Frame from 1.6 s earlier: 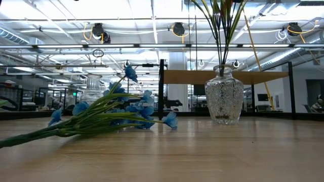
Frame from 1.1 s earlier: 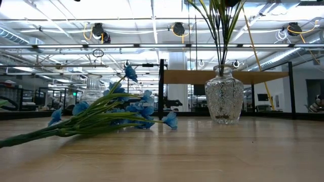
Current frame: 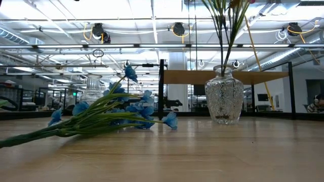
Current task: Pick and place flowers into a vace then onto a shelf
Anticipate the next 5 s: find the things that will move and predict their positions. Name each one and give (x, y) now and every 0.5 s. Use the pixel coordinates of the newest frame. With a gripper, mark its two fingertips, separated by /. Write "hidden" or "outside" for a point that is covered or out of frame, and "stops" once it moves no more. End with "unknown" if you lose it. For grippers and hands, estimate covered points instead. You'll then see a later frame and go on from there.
red flower bunch: hidden hidden hidden hidden (250, 7) (240, 9) (237, 13) (235, 16) (213, 25) (202, 31) (204, 31)
robot's right gripper: outside outside outside outside (241, 25)/(241, 25) (231, 42)/(231, 42) (225, 46)/(225, 46) (221, 54)/(221, 54) (220, 55)/(220, 57) (222, 43)/(221, 48) (237, 27)/(234, 31)

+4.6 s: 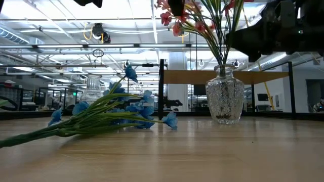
blue flower bunch: (104, 114) (104, 114) (104, 114) (104, 114) (104, 114) (113, 121) (113, 122) (112, 121) (115, 125) (121, 126) (114, 121)
robot's left gripper: outside outside (164, 7)/outside (125, 54)/(132, 38) (69, 102)/(77, 90) (70, 152)/(79, 145) (77, 108)/(85, 91) (56, 119)/(65, 104) (66, 162)/(80, 148) (84, 166)/(88, 164) (75, 129)/(75, 129)
robot's right gripper: (224, 40)/(222, 44) (242, 24)/(238, 29) (269, 4)/(261, 10) outside/(271, 4) outside/(271, 6) (281, 0)/(271, 8) (280, 1)/(270, 8) (280, 1)/(270, 9) stops

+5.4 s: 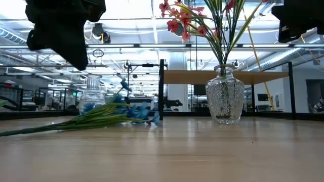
blue flower bunch: (100, 115) (100, 115) (105, 115) (109, 103) (99, 39) (100, 2) (97, 3) (70, 3) (38, 1) hidden hidden
robot's left gripper: (86, 69)/(88, 67) (69, 103)/(81, 97) (63, 131)/(71, 134) (86, 116)/(86, 116) (109, 17)/(110, 16) (103, 0)/(103, 0) (97, 14)/(98, 14) outside outside outside outside
robot's right gripper: (280, 5)/(270, 12) (280, 6)/(270, 14) (280, 6)/(270, 14) (280, 7)/(270, 15) (280, 8)/(270, 15) (280, 9)/(270, 16) (277, 13)/(267, 19) (277, 17)/(267, 24) (272, 20)/(264, 26) stops

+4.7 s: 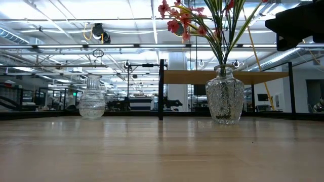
blue flower bunch: hidden hidden hidden (101, 1) (109, 7) (103, 19) (102, 33) (103, 46) (102, 49) (102, 52) (102, 53)
robot's left gripper: outside outside outside outside (113, 16)/(113, 16) (101, 29)/(102, 28) (100, 41)/(100, 41) (100, 50)/(103, 47) (98, 16)/(98, 10) (94, 24)/(96, 18) (80, 13)/(78, 3)
robot's right gripper: (272, 19)/(263, 26) (269, 20)/(262, 26) (259, 25)/(253, 30) (265, 21)/(258, 27) (266, 23)/(258, 29) (269, 22)/(260, 29) (268, 23)/(260, 29) (268, 23)/(260, 29) (268, 23)/(260, 29) stops

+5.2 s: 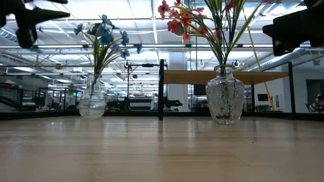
robot's left gripper: (71, 12)/(69, 1) outside outside outside outside outside outside outside outside outside outside
robot's right gripper: (269, 25)/(261, 32) (269, 26)/(261, 32) (268, 18)/(260, 23) (267, 15)/(260, 19) (268, 17)/(260, 21) (268, 18)/(260, 23) (268, 19)/(260, 24) (268, 20)/(260, 25) (268, 21)/(260, 25) (268, 22)/(260, 26) (268, 24)/(260, 28)

